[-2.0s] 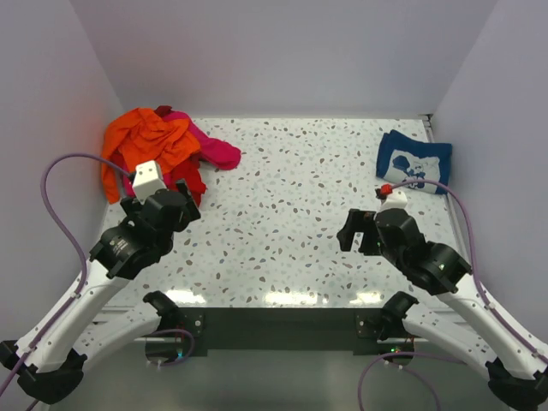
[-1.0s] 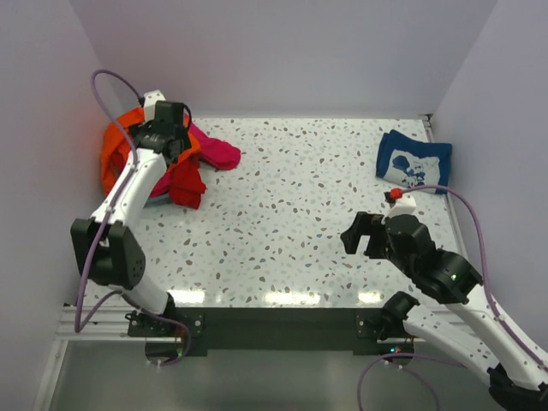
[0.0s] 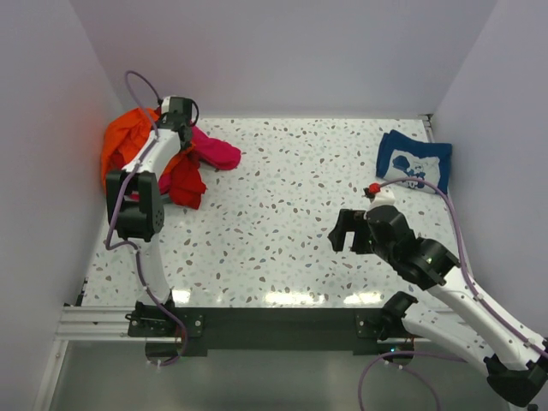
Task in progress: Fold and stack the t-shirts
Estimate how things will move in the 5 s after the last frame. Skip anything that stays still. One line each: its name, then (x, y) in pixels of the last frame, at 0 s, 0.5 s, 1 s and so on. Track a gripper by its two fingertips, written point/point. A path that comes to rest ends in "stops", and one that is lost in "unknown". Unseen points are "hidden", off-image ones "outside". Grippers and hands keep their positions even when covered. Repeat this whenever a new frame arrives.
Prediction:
orange t-shirt: (144, 146) (139, 148) (134, 151) (135, 156) stops
robot's left gripper: (172, 149)/(173, 149) (151, 114)/(151, 114) (137, 119)/(137, 119) (143, 145)/(151, 143) (136, 144)/(147, 142) (133, 153)/(150, 149) (138, 157)/(149, 155) (133, 168)/(151, 164) (128, 171)/(145, 165) (142, 167)/(149, 165) (146, 167)/(146, 167)
robot's right gripper: (330, 235)/(359, 234) (328, 235)/(358, 234) (323, 238)/(352, 237) (327, 240)/(355, 239) (328, 242)/(356, 242) stops

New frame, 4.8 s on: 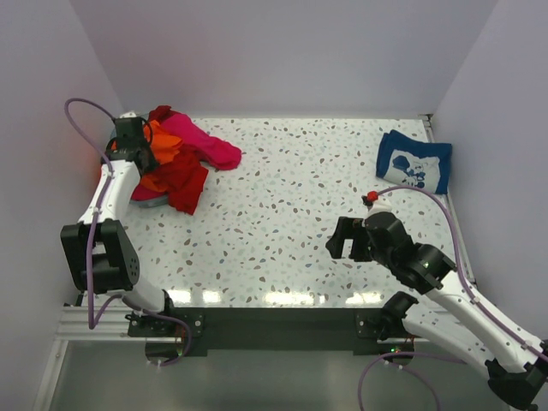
orange t-shirt: (140, 158) (135, 160) (133, 157) (132, 157) (134, 156) (122, 141) (110, 145) (162, 175) (212, 170) (232, 161) (301, 200)
robot's left gripper: (147, 167)/(147, 167) (144, 159)/(146, 158) (157, 155)/(176, 153) (157, 159)/(175, 159) (158, 151)/(158, 151) (84, 89)/(84, 89) (61, 72)/(61, 72) (63, 17)/(63, 17) (128, 39)/(128, 39) (270, 75)/(270, 75) (316, 116)/(316, 116)
robot's right gripper: (327, 244)/(355, 244) (326, 246)/(354, 246) (324, 247)/(351, 247) (324, 246)/(351, 247) (323, 247)/(351, 248) (324, 248)/(352, 248) (320, 249)/(347, 249) (319, 249)/(347, 248) (328, 244)/(357, 244) (339, 246)/(368, 246) (345, 245)/(374, 246)

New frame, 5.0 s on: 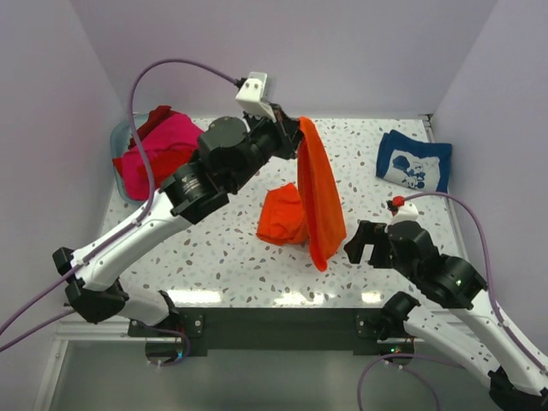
orange t-shirt: (307, 203) (289, 216) (280, 222) (279, 222) (279, 222) (279, 221) (277, 221) (263, 224) (247, 229) (240, 232) (242, 232)
robot's left gripper: (307, 122)/(307, 122) (203, 178)/(236, 173) (265, 255)/(290, 262) (290, 263)/(315, 272) (296, 262)/(317, 269) (301, 261)/(312, 265) (286, 255)/(286, 255) (231, 218)/(231, 218) (187, 224)/(187, 224) stops
robot's right gripper: (345, 246)/(375, 247) (344, 245)/(373, 248) (337, 245)/(367, 249) (350, 242)/(379, 250) (361, 240)/(389, 251) (362, 240)/(390, 252) (357, 241)/(386, 252) (325, 242)/(353, 250) (303, 241)/(328, 248) (271, 267)/(295, 270) (268, 266)/(268, 266)

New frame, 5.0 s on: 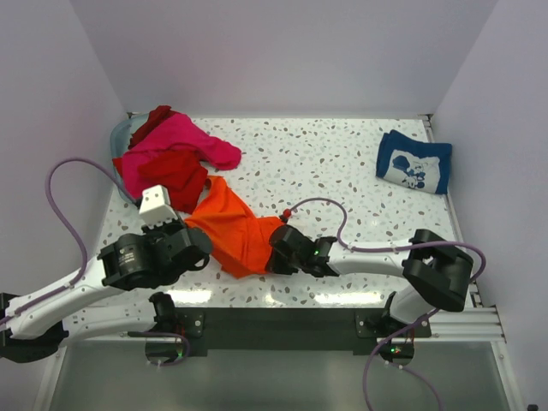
orange t-shirt: (240, 232) (277, 225) (286, 242) (287, 247) (287, 247) (287, 247) (286, 247) (283, 250) (291, 249) (299, 215) (306, 179)
robot's left gripper: (184, 224)/(184, 224) (175, 209)/(175, 209) (179, 216)/(179, 216) (199, 228)/(199, 228) (196, 226)/(196, 226) (190, 226)/(190, 226) (185, 224)/(185, 224) (184, 224)/(184, 224) (183, 219)/(183, 219) (187, 177)/(187, 177) (170, 131)/(170, 131)
robot's right gripper: (267, 267)/(268, 268) (312, 213)/(312, 213) (318, 187)/(347, 191) (312, 262)/(338, 264) (310, 275)/(332, 278) (309, 278)/(326, 279) (319, 278)/(319, 278) (337, 270)/(337, 270) (354, 224)/(354, 224) (365, 169)/(365, 169) (428, 128)/(428, 128)

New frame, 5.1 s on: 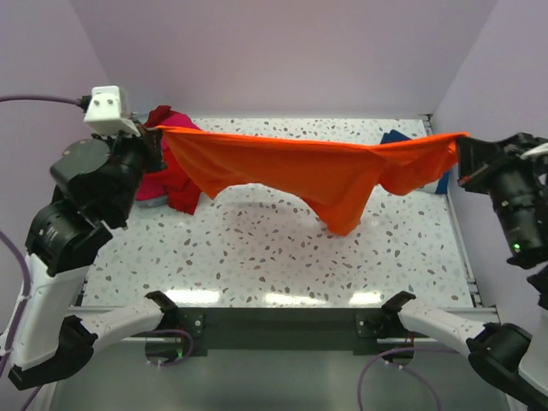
orange t-shirt: (308, 170) (313, 198) (311, 197) (319, 148) (333, 176) (321, 210) (304, 215) (303, 214) stops
robot's left gripper: (159, 128)/(159, 128) (154, 116)/(154, 116) (206, 127)/(206, 127) (196, 97)/(196, 97) (148, 94)/(148, 94) (216, 129)/(216, 129) (206, 122)/(236, 125) (200, 163)/(231, 162) (205, 206)/(233, 205) (231, 211)/(258, 213) (234, 206)/(260, 207)
robot's right gripper: (459, 132)/(459, 132) (486, 121)/(486, 121) (397, 100)/(397, 100) (426, 80)/(426, 80) outside (430, 96)/(430, 96) (332, 105)/(363, 99) (343, 171)/(376, 173) (335, 210)/(364, 213) (326, 223)/(353, 228) (328, 220)/(355, 226)

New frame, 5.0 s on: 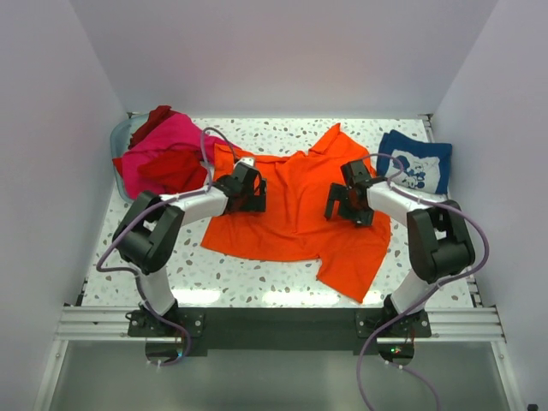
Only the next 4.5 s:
robot's left gripper: (234, 205)/(261, 206) (232, 200)/(259, 200) (188, 228)/(209, 223) (192, 236)/(210, 231) (198, 237)/(210, 234) (205, 238)/(205, 238) (200, 231)/(200, 231) stops
robot's right gripper: (329, 219)/(355, 226) (331, 211)/(356, 217) (337, 207)/(364, 214) (344, 219)/(372, 227) (345, 223)/(373, 231) (348, 231)/(377, 241) (351, 263)/(375, 276) (357, 280)/(374, 291) (358, 285)/(369, 292) (356, 287)/(366, 292)

